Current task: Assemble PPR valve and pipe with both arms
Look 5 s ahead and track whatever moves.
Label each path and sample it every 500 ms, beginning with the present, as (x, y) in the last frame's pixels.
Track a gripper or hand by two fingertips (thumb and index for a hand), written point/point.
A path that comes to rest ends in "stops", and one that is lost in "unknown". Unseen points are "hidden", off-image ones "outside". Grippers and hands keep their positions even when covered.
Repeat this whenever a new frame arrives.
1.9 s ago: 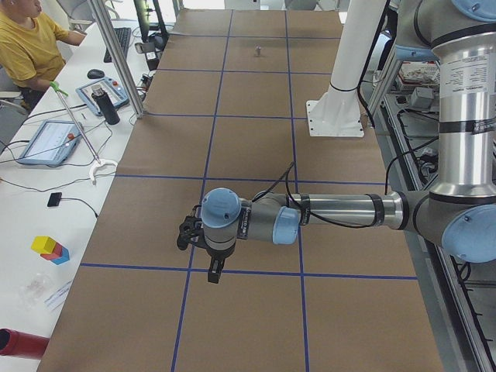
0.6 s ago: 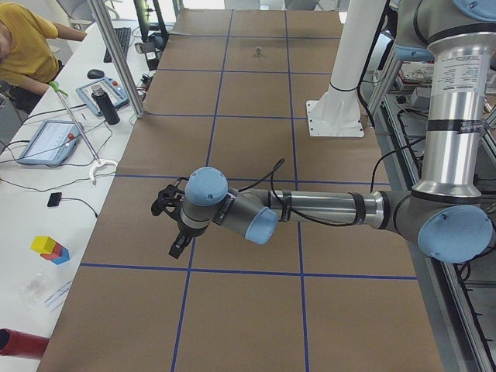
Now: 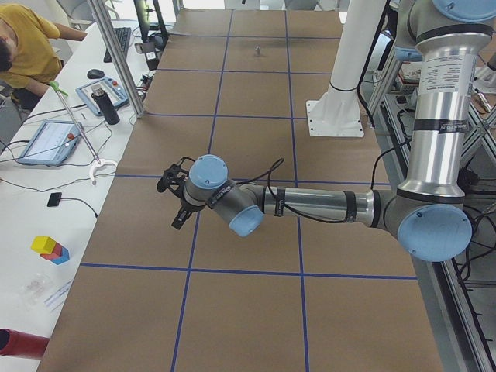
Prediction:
white and brass PPR valve: hidden hidden (240, 208) (240, 208) (240, 208) (240, 208) (240, 208) (240, 206) (233, 189) (226, 171) (224, 150)
hand on the left: outside outside outside outside outside (66, 63)/(69, 64) (69, 57)/(72, 59) (73, 51)/(75, 55) stops
robot's left gripper: (179, 223)/(195, 201) (202, 205)/(212, 185) (228, 210)/(237, 191) (239, 213)/(247, 193) (237, 210)/(246, 193) (235, 212)/(244, 196) (236, 211)/(242, 200) (236, 210)/(242, 200) (237, 206)/(241, 199) (227, 184)/(231, 178) (220, 145)/(223, 139)

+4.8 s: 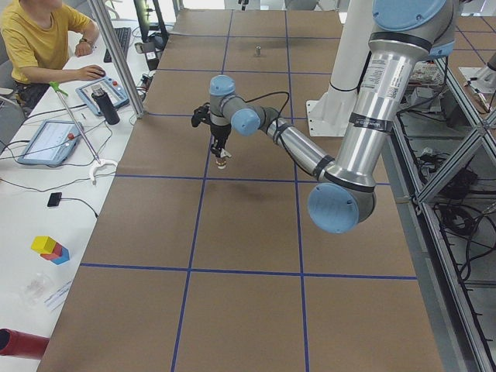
white and brass PPR valve: (222, 160) (230, 129) (233, 117) (236, 107) (234, 107) (233, 109) (233, 109) (233, 109) hidden hidden hidden
robot's left gripper: (219, 157)/(222, 151) (227, 126)/(229, 121) (233, 110)/(233, 105) (235, 104)/(235, 100) (233, 106)/(234, 102) (232, 108)/(233, 103) (232, 108)/(233, 98) (235, 106)/(239, 94) (234, 131)/(243, 118) (213, 183)/(228, 169) (211, 227)/(222, 205)
robot's right gripper: (243, 13)/(239, 7) (243, 13)/(240, 7) (243, 13)/(240, 7) (243, 13)/(240, 7) (243, 13)/(240, 7) (243, 13)/(240, 7) (244, 13)/(240, 7) (244, 13)/(241, 7) (243, 18)/(241, 13) (248, 28)/(247, 22) (253, 38)/(250, 31)

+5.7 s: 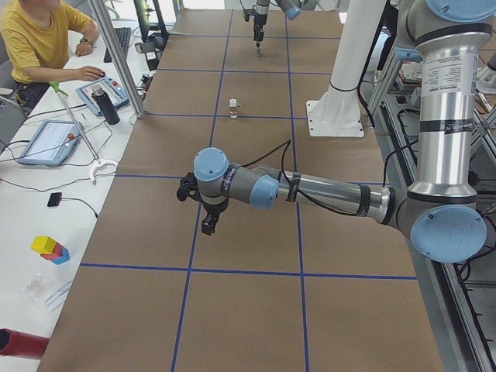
small metal pipe fitting: (258, 51) (258, 51) (258, 51) (257, 52) (253, 53) (250, 55) (244, 58) (235, 63) (229, 73) (227, 89) (227, 95)
hand on the left: (77, 52)/(79, 56) (77, 52)/(79, 55) (77, 51)/(80, 55) (84, 48)/(88, 51) (99, 43)/(104, 43) (113, 37)/(120, 36) (106, 42)/(111, 41) (74, 58)/(76, 60) (59, 65)/(60, 69) stops
robot's left gripper: (212, 231)/(223, 208) (212, 230)/(223, 208) (211, 230)/(223, 208) (211, 230)/(223, 207) (211, 230)/(222, 208) (212, 233)/(223, 210) (209, 260)/(218, 234) (226, 292)/(233, 264) (237, 299)/(243, 270) stops
robot's right gripper: (257, 48)/(255, 43) (259, 51)/(256, 45) (259, 52)/(257, 47) (260, 53)/(257, 49) (259, 53)/(258, 50) (255, 54)/(254, 52) (242, 56)/(241, 54) (232, 59)/(231, 57) (229, 69)/(229, 67) (224, 86)/(225, 83) (228, 95)/(229, 91)

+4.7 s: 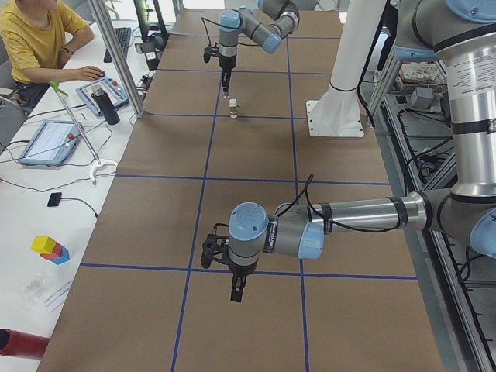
robot's right gripper: (225, 92)/(226, 89) (229, 95)/(230, 91) (231, 95)/(232, 92) (232, 96)/(232, 93) (233, 97)/(233, 94) (234, 98)/(234, 95) (234, 98)/(234, 95) (234, 99)/(235, 94) (233, 101)/(235, 89) (228, 85)/(229, 74) (224, 57)/(222, 47)

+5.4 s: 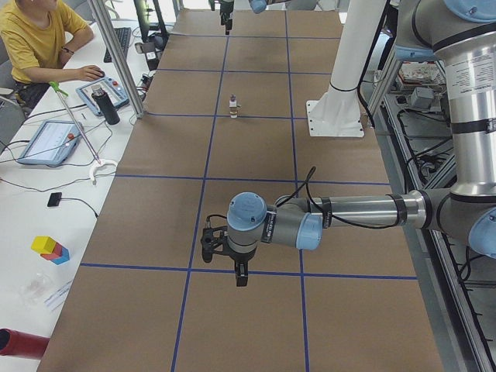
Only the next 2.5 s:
hand on the left: (59, 64)/(60, 68) (73, 58)/(76, 62) (87, 53)/(92, 56) (96, 48)/(102, 52) (88, 50)/(93, 53) (80, 51)/(83, 55)
robot's left gripper: (239, 280)/(239, 252) (241, 271)/(244, 243) (247, 270)/(250, 243) (246, 267)/(250, 239) stops
robot's right gripper: (227, 36)/(223, 27) (233, 20)/(228, 12) (244, 13)/(241, 6) (250, 12)/(248, 4) stops

